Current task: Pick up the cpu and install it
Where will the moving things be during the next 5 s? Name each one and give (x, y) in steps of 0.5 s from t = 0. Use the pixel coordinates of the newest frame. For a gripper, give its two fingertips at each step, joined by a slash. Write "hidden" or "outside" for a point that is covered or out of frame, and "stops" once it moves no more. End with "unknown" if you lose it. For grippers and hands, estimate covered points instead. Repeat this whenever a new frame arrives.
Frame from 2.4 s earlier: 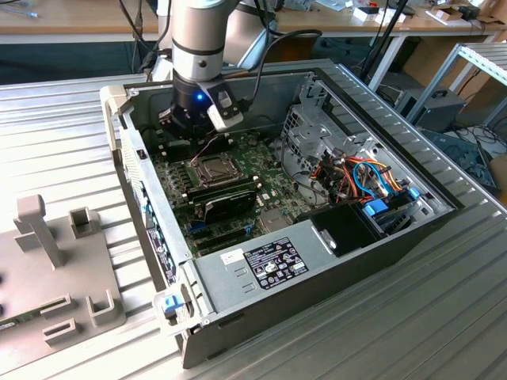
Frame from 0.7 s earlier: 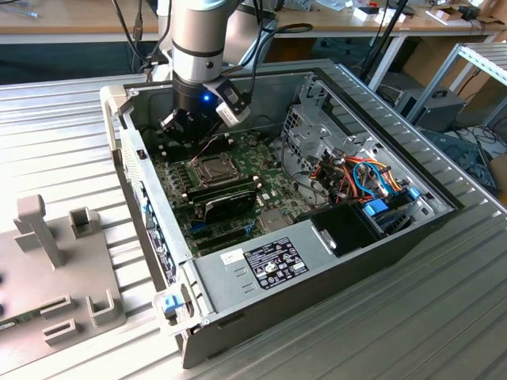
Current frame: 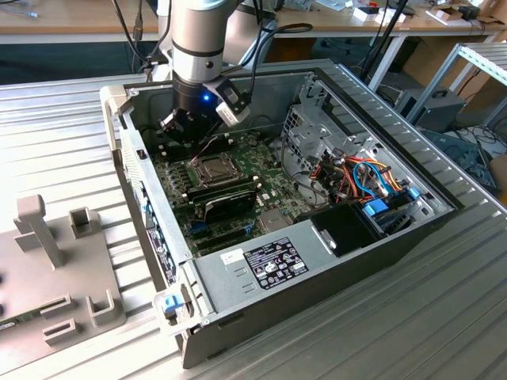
gripper: (193, 152)/(193, 152) (193, 150)/(192, 150) (194, 150)/(193, 150) (194, 150)/(194, 150) (195, 149)/(195, 149) (196, 149)/(196, 149) (197, 147)/(196, 147) (198, 147)/(198, 147) stops

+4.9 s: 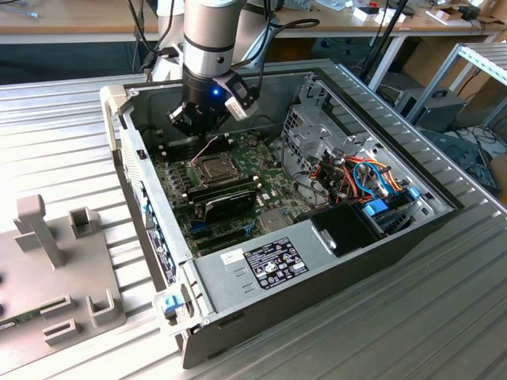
gripper: (200, 144)/(200, 144) (202, 143)/(202, 143) (205, 143)/(205, 143) (206, 143)/(206, 143) (206, 143)/(206, 143) (209, 143)/(209, 143) stops

